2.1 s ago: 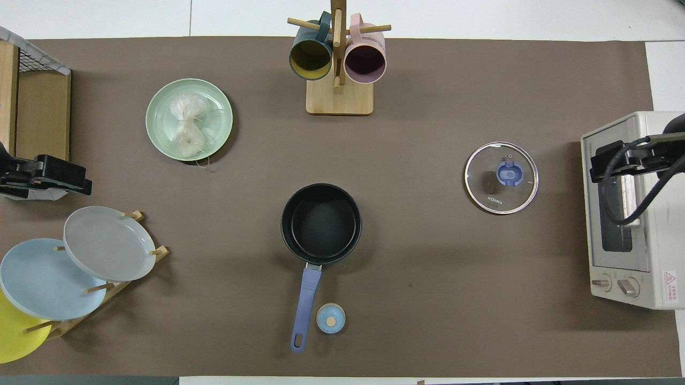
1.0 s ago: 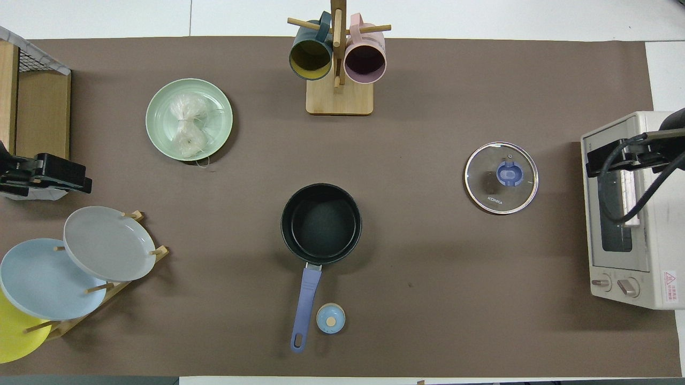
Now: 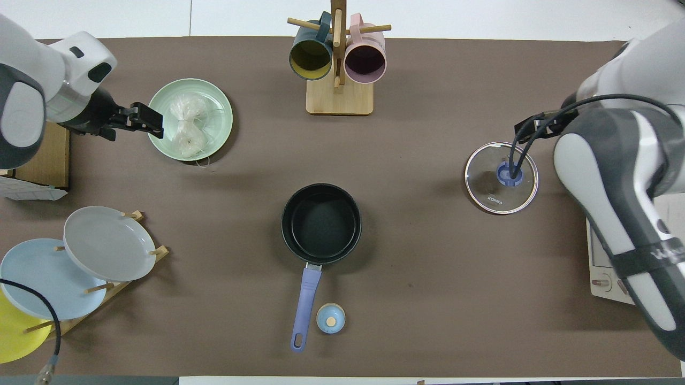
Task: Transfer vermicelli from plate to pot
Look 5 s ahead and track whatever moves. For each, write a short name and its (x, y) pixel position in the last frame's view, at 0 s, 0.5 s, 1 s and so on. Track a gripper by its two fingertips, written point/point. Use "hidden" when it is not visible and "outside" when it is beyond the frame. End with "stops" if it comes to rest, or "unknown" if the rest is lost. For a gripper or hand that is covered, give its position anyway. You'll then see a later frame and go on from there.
white vermicelli bundle: (189, 124) (189, 124) (189, 124) (188, 124) (180, 123) (183, 141) (222, 175) (271, 200) (320, 225) hidden hidden
glass lid with blue knob: (501, 178) (501, 178) (501, 178) (501, 178) (502, 177) (507, 174) (514, 172) (524, 173) (534, 173) hidden hidden
robot's left gripper: (156, 133)/(111, 135) (192, 121)/(154, 118) (203, 129)/(167, 123) (197, 130)/(180, 127) (188, 122)/(179, 121) (185, 149)/(173, 151) (296, 224)/(284, 225) (330, 239)/(319, 240) (329, 225)/(319, 225) (327, 213)/(301, 215) (208, 187)/(162, 189)
robot's right gripper: (574, 133)/(527, 138) (533, 157)/(493, 163) (528, 168)/(490, 175) (530, 170)/(493, 180) (529, 170)/(497, 179) (526, 170)/(500, 177) (534, 154)/(506, 163) (581, 157)/(546, 168) (564, 161)/(529, 172) (547, 160)/(512, 170) (421, 179)/(386, 184)

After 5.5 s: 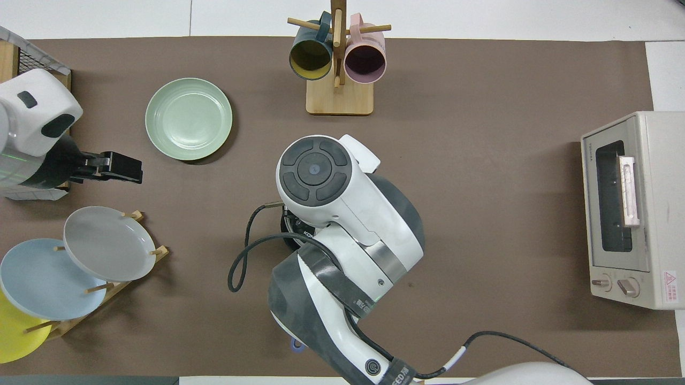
robot's left gripper: (136, 175)/(81, 175) (110, 180)/(51, 181) (118, 190)/(60, 192) (105, 191)/(43, 192) (100, 190)/(39, 192) (102, 190)/(40, 192) (98, 189)/(37, 191) stops
robot's right gripper: (346, 208)/(315, 211) (341, 219)/(312, 223) (336, 223)/(307, 226) (336, 224)/(307, 227) (342, 221)/(307, 225) (344, 210)/(301, 214) (409, 164)/(360, 167) (569, 164)/(505, 167) (615, 171)/(552, 173) (632, 175)/(569, 177) (647, 179)/(584, 180)

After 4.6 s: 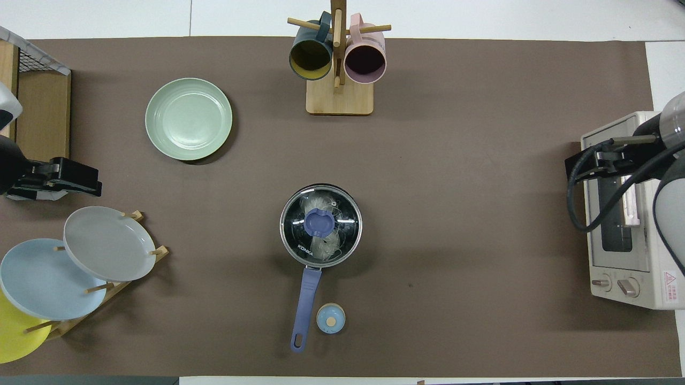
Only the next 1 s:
robot's right gripper: (634, 176)/(571, 178) (649, 178)/(586, 178) (659, 177)/(597, 176)

